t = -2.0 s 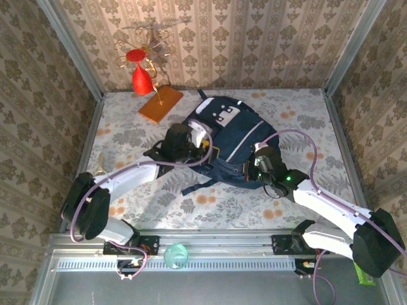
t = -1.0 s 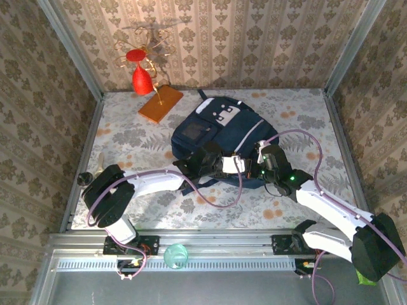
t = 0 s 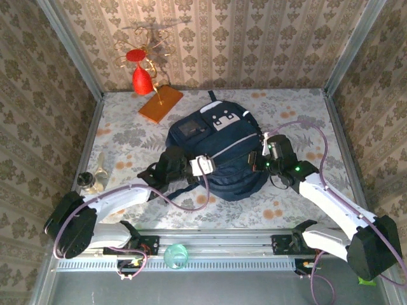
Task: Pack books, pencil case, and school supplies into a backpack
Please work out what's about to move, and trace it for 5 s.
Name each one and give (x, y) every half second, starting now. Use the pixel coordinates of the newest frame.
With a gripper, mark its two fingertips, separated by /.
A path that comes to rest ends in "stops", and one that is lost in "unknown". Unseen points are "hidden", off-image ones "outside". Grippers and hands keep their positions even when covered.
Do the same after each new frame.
navy blue backpack: (218, 149) (217, 149) (216, 149) (213, 152) (211, 154) (211, 154) (211, 154) (209, 155) stops
left gripper: (207, 168)/(207, 172) (230, 156)/(235, 172) (235, 163)/(236, 167) (216, 165)/(216, 168) (212, 159)/(215, 172) (231, 155)/(233, 168) (233, 162)/(233, 167) (222, 166)/(222, 169) (218, 166)/(218, 170) stops
right gripper: (249, 160)/(249, 163) (244, 161)/(245, 165) (244, 161)/(244, 165) (244, 163)/(244, 166) (242, 163)/(243, 166) (241, 164)/(242, 167) (242, 165)/(242, 169) (240, 166)/(241, 171) (235, 166)/(236, 172) (231, 166)/(231, 172) (233, 165)/(233, 168)

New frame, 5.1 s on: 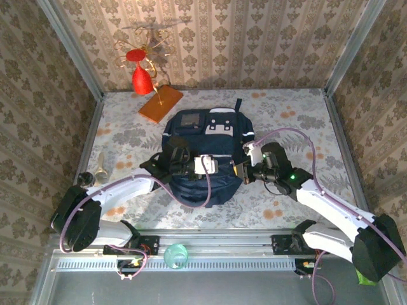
left gripper: (216, 166)/(216, 170) (214, 166)/(214, 170) (212, 166)/(212, 170) (209, 166)/(208, 169) (208, 166)/(208, 169) (208, 166)/(207, 169) (207, 166)/(207, 170) stops
right gripper: (233, 165)/(233, 168) (236, 162)/(237, 165) (248, 158)/(248, 163) (232, 162)/(230, 168) (228, 162)/(226, 167) (231, 162)/(231, 166) (237, 160)/(237, 165) (230, 163)/(229, 169) stops

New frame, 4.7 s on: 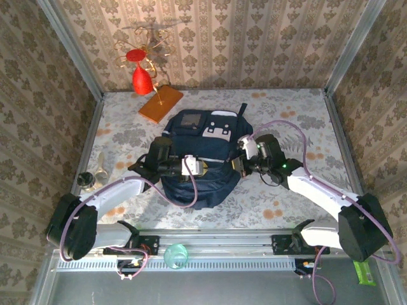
left gripper: (207, 166)/(207, 170) (203, 168)/(203, 171) (198, 169)/(198, 172) (196, 169)/(196, 172) (196, 168)/(196, 171) (204, 166)/(203, 170) (205, 161)/(207, 166) (163, 146)/(180, 155) (127, 137)/(157, 146) (117, 145)/(148, 144) (118, 145)/(149, 144)
right gripper: (232, 159)/(231, 163) (232, 162)/(229, 168) (231, 165)/(226, 173) (226, 165)/(220, 174) (222, 164)/(219, 169) (234, 157)/(232, 162) (253, 150)/(253, 156) (263, 150)/(283, 154) (272, 149)/(307, 151) (274, 142)/(308, 143) (270, 141)/(303, 142)

